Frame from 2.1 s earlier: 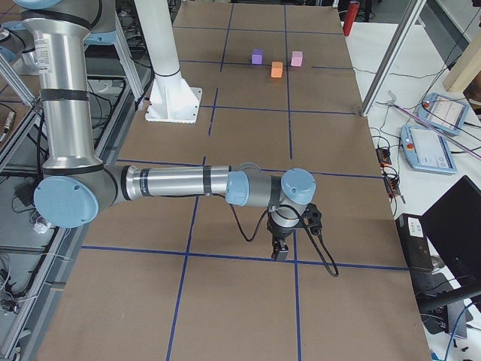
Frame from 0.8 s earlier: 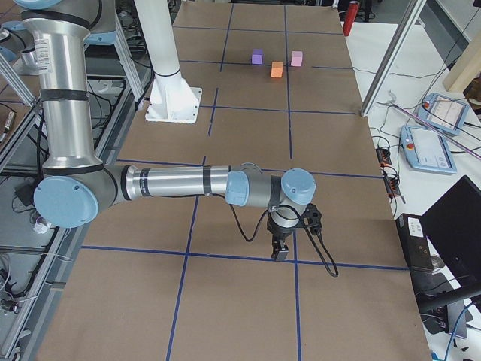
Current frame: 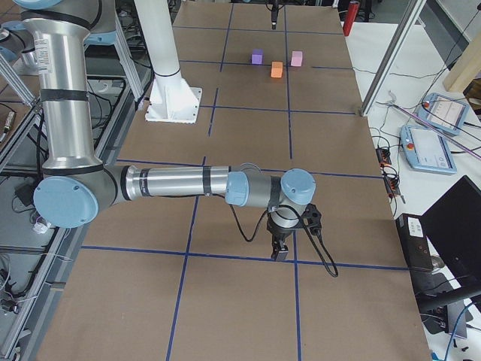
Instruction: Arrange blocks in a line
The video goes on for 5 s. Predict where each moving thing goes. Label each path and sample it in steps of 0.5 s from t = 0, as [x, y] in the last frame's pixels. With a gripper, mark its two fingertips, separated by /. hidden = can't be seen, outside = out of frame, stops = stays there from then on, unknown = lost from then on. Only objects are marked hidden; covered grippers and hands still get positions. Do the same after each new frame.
orange block: [277, 70] [277, 70] [277, 70] [277, 70] [277, 70] [277, 70] [277, 70] [277, 70] [278, 69] [280, 66] [283, 54]
robot's left gripper: [273, 27]/[271, 33] [273, 46]/[271, 52] [269, 61]/[268, 67] [268, 64]/[267, 71] [270, 67]/[268, 74] [271, 67]/[270, 75] [274, 68]/[273, 75] [275, 68]/[274, 75] [276, 70]/[275, 75] [279, 66]/[279, 71] [281, 54]/[281, 58]

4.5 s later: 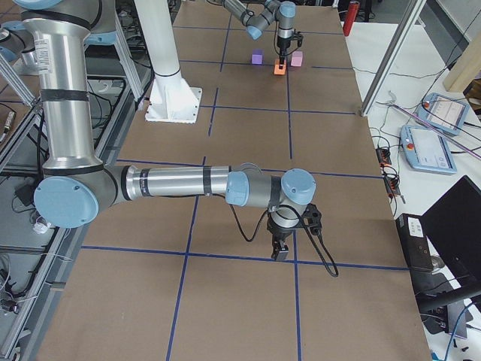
orange block: [280, 67] [282, 55] [285, 44] [287, 41] [288, 39] [288, 41] [286, 45] [283, 49] [278, 53] [276, 55] [276, 56]
robot's left gripper: [279, 67]/[278, 71] [281, 55]/[281, 60] [284, 43]/[283, 47] [287, 35]/[286, 40] [287, 39]/[286, 44] [287, 42]/[286, 47] [285, 44]/[285, 48] [280, 50]/[281, 54] [276, 54]/[276, 59] [274, 56]/[274, 61] [273, 57]/[273, 62]

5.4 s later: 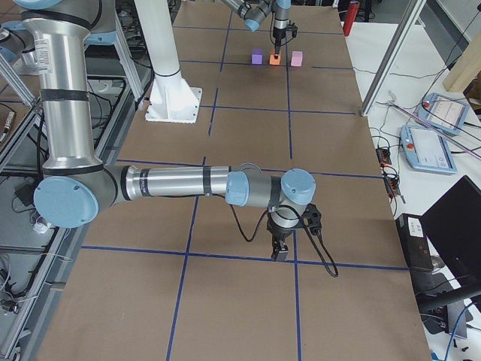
robot's left gripper: [274, 55]/[273, 62] [274, 52]/[273, 59] [282, 33]/[279, 41] [291, 2]/[288, 10] outside outside outside outside outside stops

